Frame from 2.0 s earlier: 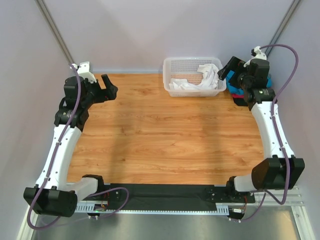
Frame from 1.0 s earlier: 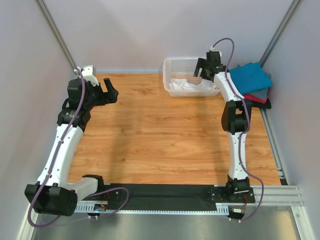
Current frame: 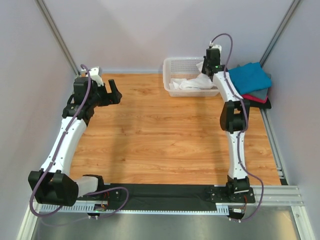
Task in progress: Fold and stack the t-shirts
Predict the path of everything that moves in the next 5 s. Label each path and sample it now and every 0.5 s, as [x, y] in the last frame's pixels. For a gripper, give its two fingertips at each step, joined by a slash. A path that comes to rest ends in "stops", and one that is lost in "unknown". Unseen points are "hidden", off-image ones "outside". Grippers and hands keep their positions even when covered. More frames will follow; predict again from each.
white t-shirt: [198, 80] [204, 63] [189, 99] [163, 154] [162, 155] [164, 153] [169, 147] [174, 140] [180, 137] [182, 136] [182, 135]
robot's left gripper: [105, 97]/[121, 95] [109, 91]/[125, 92] [115, 92]/[129, 96] [122, 101]/[136, 104] [131, 132]/[144, 129] [141, 136]/[151, 131] [140, 135]/[151, 130] [142, 134]/[153, 129] [150, 124]/[159, 120] [152, 120]/[152, 120] [136, 106]/[136, 106]
robot's right gripper: [207, 70]/[208, 70] [216, 15]/[216, 15] [179, 85]/[179, 85] [159, 134]/[173, 128] [177, 126]/[189, 126] [172, 132]/[179, 133] [175, 121]/[175, 121] [186, 115]/[186, 115] [205, 129]/[205, 129] [214, 139]/[214, 139] [212, 151]/[220, 154]

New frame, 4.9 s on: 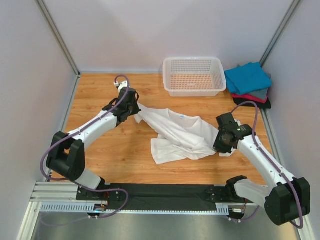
white t-shirt: [182, 135] [181, 137] [181, 137] [182, 136] [186, 137] [186, 139] [179, 143] [172, 148] stops
robot's left gripper: [137, 108]/[137, 108] [135, 105]/[145, 104] [133, 141]/[141, 141] [141, 146]/[148, 146] [144, 148]/[151, 148] [143, 145]/[143, 145] [107, 145]/[107, 145] [101, 162]/[101, 162] [99, 138]/[114, 131] [117, 138]/[131, 135] [120, 138]/[133, 135]
robot's right gripper: [216, 151]/[217, 151] [202, 123]/[216, 128] [188, 121]/[198, 124] [196, 125]/[197, 125] [210, 132]/[210, 132] [212, 136]/[212, 136] [220, 149]/[220, 149] [218, 150]/[224, 154] [202, 117]/[212, 121] [191, 116]/[198, 117] [195, 122]/[198, 122]

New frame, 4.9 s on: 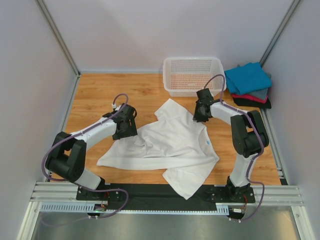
white t-shirt: [170, 148] [171, 153] [170, 155] [167, 157] stops
robot's left gripper: [120, 138]/[133, 135] [122, 139]/[131, 137] [117, 143]/[117, 143] [105, 149]/[111, 146] [114, 133]/[122, 126] [124, 142]/[131, 136] [124, 146]/[130, 141] [126, 142]/[126, 142] stops
robot's right gripper: [195, 121]/[197, 121] [206, 135]/[206, 135] [216, 143]/[216, 143] [219, 148]/[219, 149] [216, 132]/[222, 135] [212, 124]/[220, 129] [211, 122]/[219, 127] [206, 121]/[214, 125] [205, 116]/[213, 119] [204, 114]/[209, 116] [205, 115]/[208, 116]

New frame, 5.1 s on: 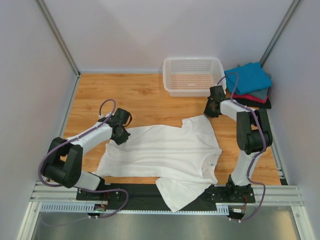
white t-shirt: [167, 157] [168, 148] [170, 122] [170, 111] [178, 123] [169, 142] [163, 140] [163, 132] [163, 128] [162, 128] [161, 131]
robot's left gripper: [125, 141]/[125, 141] [120, 116]/[120, 116] [106, 94]/[106, 94] [97, 90]/[97, 90] [75, 103]/[75, 103] [61, 112]/[61, 112] [100, 102]/[100, 102] [111, 96]/[111, 96] [113, 89]/[113, 89] stops
robot's right gripper: [206, 116]/[206, 116] [210, 97]/[210, 97] [223, 70]/[223, 70] [241, 69]/[241, 69] [276, 92]/[276, 92] [280, 96]/[280, 96] [228, 88]/[228, 88] [216, 85]/[216, 85] [213, 79]/[213, 79] [211, 87]/[211, 87] [210, 95]/[210, 95]

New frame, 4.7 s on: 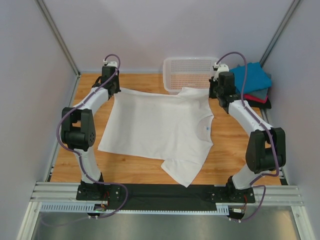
white t-shirt: [162, 129] [160, 132] [159, 135] stops
robot's left gripper: [115, 88]/[115, 88] [112, 91]/[112, 91] [111, 99]/[111, 99] [110, 107]/[110, 107] [110, 109]/[110, 109] [109, 110]/[109, 110] [106, 110]/[111, 110] [105, 101]/[118, 99] [150, 98]/[162, 99] [178, 109]/[189, 113] [179, 114]/[189, 118]
robot's right gripper: [211, 90]/[211, 90] [210, 99]/[210, 99] [205, 111]/[205, 111] [205, 117]/[205, 117] [203, 124]/[203, 124] [203, 126]/[203, 126] [200, 129]/[204, 128] [191, 118]/[201, 118] [196, 117]/[199, 118] [208, 119]/[216, 123] [206, 116]/[214, 120]

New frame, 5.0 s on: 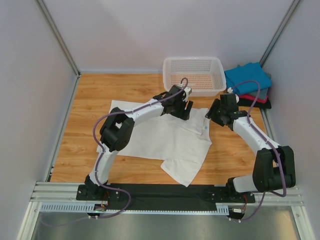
robot's left gripper: [179, 114]/[189, 119] [178, 121]/[184, 124] [175, 123]/[180, 126] [169, 131]/[174, 134] [158, 116]/[166, 117] [133, 110]/[134, 109] [126, 110]/[126, 110] [125, 110]/[126, 110] [107, 105]/[119, 97] [96, 156]/[106, 142] [99, 159]/[104, 151]
robot's right gripper: [206, 116]/[214, 120] [206, 118]/[213, 122] [204, 120]/[211, 123] [201, 121]/[208, 125] [199, 123]/[200, 124] [199, 117]/[199, 117] [199, 115]/[199, 115] [200, 113]/[201, 113] [198, 100]/[213, 107] [202, 139]/[216, 148] [200, 141]/[214, 150]

